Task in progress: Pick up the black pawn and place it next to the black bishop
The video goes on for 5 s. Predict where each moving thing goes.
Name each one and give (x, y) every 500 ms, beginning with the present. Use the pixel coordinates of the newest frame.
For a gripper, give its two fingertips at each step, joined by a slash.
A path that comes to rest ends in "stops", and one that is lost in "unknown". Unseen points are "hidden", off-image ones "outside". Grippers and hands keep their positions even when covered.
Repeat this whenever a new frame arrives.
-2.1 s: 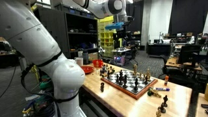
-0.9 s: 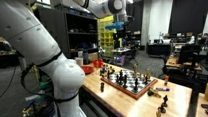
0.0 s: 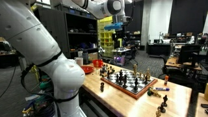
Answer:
gripper: (126, 47)/(117, 46) (110, 49)/(103, 49) (99, 51)/(93, 51) (100, 52)/(94, 53) (103, 58)/(97, 58) (108, 61)/(102, 60) (119, 60)/(112, 59) (122, 60)/(116, 59) (122, 62)/(116, 62) (125, 69)/(118, 67) (128, 72)/(121, 71)

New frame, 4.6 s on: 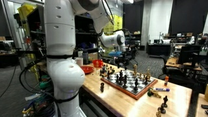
gripper: (126, 70)/(119, 68) (128, 72)/(121, 71) (129, 75)/(122, 73) (130, 76)/(123, 74) (129, 76)/(125, 75) (127, 76)/(126, 75) (129, 76)/(124, 74) (129, 76)/(124, 74) (129, 76)/(124, 74) (129, 76)/(124, 74) (131, 72)/(124, 70)

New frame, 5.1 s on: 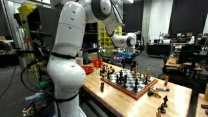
gripper: (131, 71)/(124, 69) (137, 65)/(130, 62) (154, 63)/(145, 60) (147, 67)/(138, 64) (147, 67)/(138, 64) (163, 71)/(153, 67) (169, 79)/(163, 74) (171, 86)/(170, 81) stops

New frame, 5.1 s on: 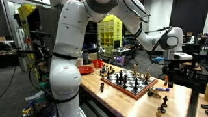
black chess piece: (165, 101) (165, 101) (166, 101) (167, 102) (168, 102) (168, 102) (168, 102) (168, 102) (168, 102) (169, 102) (170, 103)
gripper: (171, 88)/(171, 83) (169, 99)/(173, 94) (164, 100)/(170, 95) (170, 101)/(172, 98) (174, 102)/(174, 102) (173, 104)/(175, 102) (167, 103)/(172, 98) (162, 100)/(166, 96) (163, 99)/(165, 97) (163, 97)/(166, 93) (164, 99)/(167, 96)

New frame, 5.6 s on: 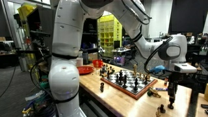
black chess piece: (171, 103) (171, 93) (169, 83) (167, 82) (161, 75) (138, 58) (118, 58) (104, 58) (108, 63) (113, 66) (115, 68)
gripper: (172, 102)/(173, 100) (175, 99)/(176, 97) (170, 81)/(169, 79) (169, 82)/(168, 80) (165, 74)/(163, 73) (137, 55)/(135, 54) (112, 54)/(111, 53) (106, 56)/(104, 56) (109, 61)/(107, 61) (114, 63)/(112, 64) (118, 66)/(116, 67)

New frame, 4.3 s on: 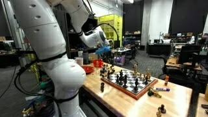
black chess piece: (112, 66) (114, 67) (116, 69) (116, 71) (113, 71) (113, 72) (113, 72) stops
gripper: (113, 62)/(111, 63) (117, 65)/(115, 66) (119, 68)/(117, 69) (117, 70)/(115, 70) (114, 71)/(112, 71) (114, 72)/(112, 71) (114, 72)/(112, 71) (114, 72)/(112, 72) (114, 73)/(112, 72) (114, 73)/(110, 72) (115, 69)/(108, 69)

